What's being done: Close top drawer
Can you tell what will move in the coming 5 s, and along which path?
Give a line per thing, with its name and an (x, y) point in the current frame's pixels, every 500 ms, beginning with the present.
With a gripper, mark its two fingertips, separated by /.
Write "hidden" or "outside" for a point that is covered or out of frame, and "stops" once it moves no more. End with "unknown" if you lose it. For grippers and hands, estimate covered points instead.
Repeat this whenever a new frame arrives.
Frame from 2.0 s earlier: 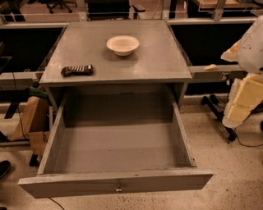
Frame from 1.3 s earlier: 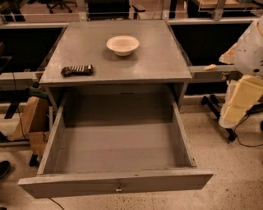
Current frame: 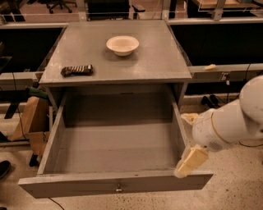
gray wooden drawer: (117, 141) (117, 141) (117, 141) (117, 141) (117, 138) (117, 135) (117, 131) (118, 129) (118, 127) (117, 125) (117, 123)
white robot gripper with yellow fingers: (182, 116)/(177, 175) (175, 130)/(170, 190) (169, 134)/(162, 191) (163, 138)/(156, 186) (158, 149)/(154, 178) (154, 154)/(152, 170) (154, 150)/(151, 164) (154, 146)/(151, 160) (155, 136)/(151, 157) (157, 124)/(150, 154) (159, 112)/(149, 152)

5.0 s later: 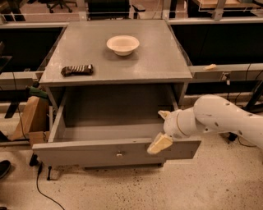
gray wooden drawer: (117, 123) (117, 122) (117, 118) (117, 115) (117, 113) (117, 112) (117, 111) stops
white robot gripper with yellow fingers: (159, 112)/(149, 152) (152, 111)/(147, 145) (148, 117)/(145, 137) (146, 120)/(144, 131) (145, 118)/(143, 129) (144, 116)/(142, 128) (143, 114)/(141, 125) (146, 102)/(139, 123) (145, 92)/(136, 121) (149, 94)/(140, 121) (159, 94)/(149, 124)

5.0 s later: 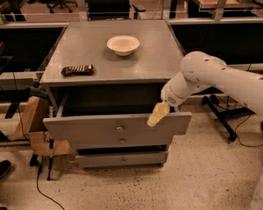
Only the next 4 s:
gray wooden drawer: (117, 109) (117, 109) (117, 109) (117, 109) (117, 109) (118, 107) (118, 104) (118, 101) (117, 98)
white robot gripper with yellow fingers: (159, 94)/(149, 124) (169, 98)/(159, 129) (167, 106)/(159, 130) (158, 115)/(153, 130) (149, 124)/(147, 130) (150, 122)/(144, 134) (150, 119)/(141, 139) (152, 112)/(140, 139) (152, 107)/(139, 135)

